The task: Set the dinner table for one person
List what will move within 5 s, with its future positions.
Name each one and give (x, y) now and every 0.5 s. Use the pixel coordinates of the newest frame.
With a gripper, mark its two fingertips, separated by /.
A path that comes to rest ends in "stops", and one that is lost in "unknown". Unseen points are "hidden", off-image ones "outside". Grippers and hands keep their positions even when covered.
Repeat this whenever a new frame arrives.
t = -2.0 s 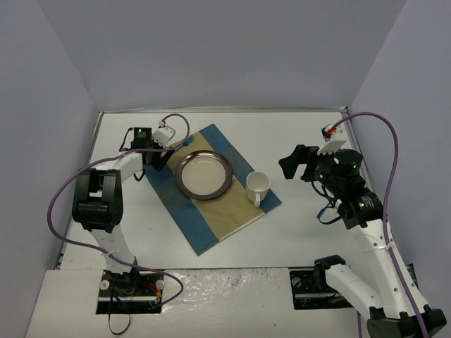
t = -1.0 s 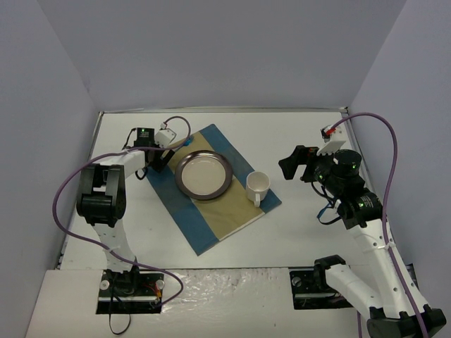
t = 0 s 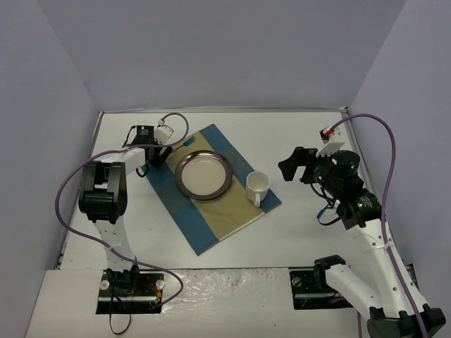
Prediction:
blue metallic spoon: (335, 196) (335, 196) (335, 196) (335, 196) (335, 196) (335, 196) (335, 196) (334, 196) (289, 187) (250, 185) (219, 201)
robot's left gripper: (140, 150)/(157, 162) (139, 149)/(157, 161) (123, 120)/(149, 126) (132, 158)/(159, 162) (129, 166)/(157, 169) (128, 165)/(156, 169) (128, 165)/(156, 169) (127, 165)/(155, 169) (122, 165)/(150, 168) (118, 166)/(146, 167) (116, 166)/(144, 167)
robot's right gripper: (279, 164)/(305, 162) (280, 164)/(305, 163) (296, 168)/(323, 175) (329, 180)/(351, 196) (331, 189)/(344, 199) (335, 193)/(341, 198) (336, 195)/(339, 197) (335, 193)/(337, 194) (301, 166)/(303, 167) (243, 174)/(245, 174) (225, 192)/(227, 193)

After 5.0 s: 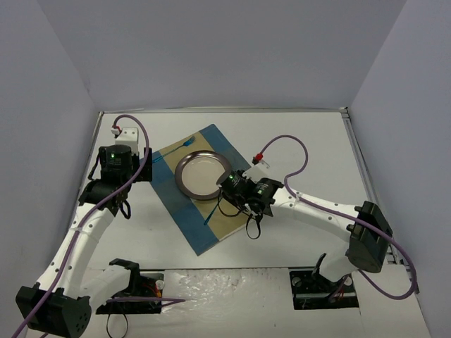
blue metallic spoon: (219, 201) (223, 213) (224, 222) (225, 223) (225, 223) (225, 223) (225, 223) (225, 223) (225, 223) (224, 223) (222, 220)
robot's left gripper: (116, 166)/(144, 167) (115, 166)/(143, 166) (114, 166)/(143, 166) (114, 166)/(142, 166) (115, 166)/(143, 166) (146, 175)/(171, 177) (202, 198)/(222, 209) (223, 213)/(231, 219) (227, 216)/(232, 220) (229, 219)/(231, 220) (227, 216)/(228, 217)
robot's right gripper: (226, 190)/(228, 191) (228, 207)/(229, 208) (230, 215)/(231, 216) (230, 217)/(232, 219) (220, 203)/(229, 211) (239, 163)/(264, 175) (297, 152)/(325, 165) (303, 159)/(333, 170) (305, 163)/(335, 172) stops

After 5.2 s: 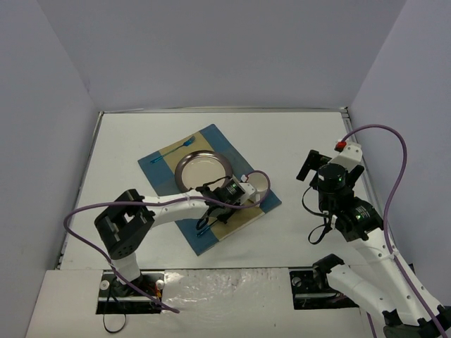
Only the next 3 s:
robot's left gripper: (225, 214)/(226, 215) (225, 215)/(227, 217) (220, 207)/(230, 218) (149, 162)/(179, 166) (86, 200)/(120, 191) (87, 207)/(119, 198) (86, 206)/(118, 195)
robot's right gripper: (307, 164)/(337, 174) (307, 164)/(337, 174) (309, 164)/(339, 174) (321, 160)/(354, 169) (327, 168)/(361, 176) stops

